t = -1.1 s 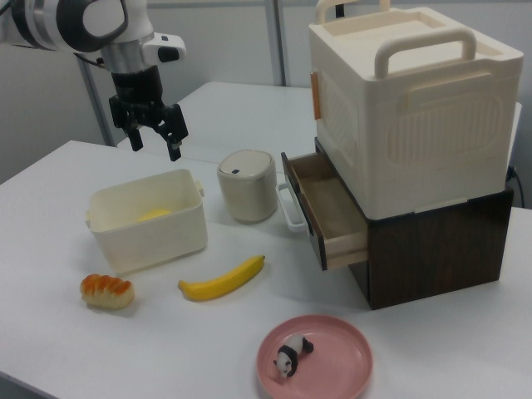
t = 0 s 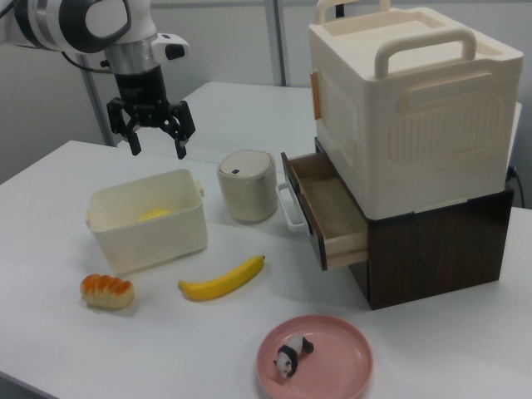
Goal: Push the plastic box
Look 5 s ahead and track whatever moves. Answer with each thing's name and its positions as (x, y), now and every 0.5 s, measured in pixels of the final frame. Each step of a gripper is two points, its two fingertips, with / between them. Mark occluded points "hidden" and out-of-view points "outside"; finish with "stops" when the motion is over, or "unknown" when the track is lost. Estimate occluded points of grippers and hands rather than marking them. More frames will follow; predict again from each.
cream plastic box: (148, 221) (148, 221) (148, 221) (148, 221) (148, 221) (147, 220) (145, 216) (140, 207) (136, 200) (132, 194) (130, 191)
gripper: (182, 157)/(140, 154) (187, 173)/(141, 177) (191, 191)/(148, 201) (186, 207)/(145, 219) (182, 221)/(141, 232) (183, 223)/(144, 236) (176, 219)/(138, 233) (173, 213)/(138, 228) (169, 197)/(136, 213) (161, 183)/(129, 201) (167, 169)/(135, 188)

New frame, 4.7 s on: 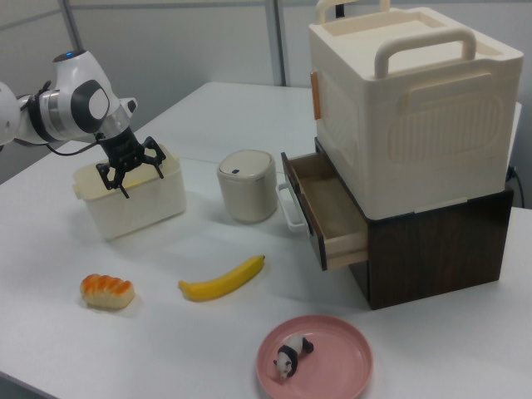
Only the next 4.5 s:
gripper: (160, 178)/(129, 197) (174, 163)/(139, 180) (159, 157)/(120, 162) (166, 162)/(133, 153) (168, 165)/(138, 155) (168, 170)/(138, 158) stops

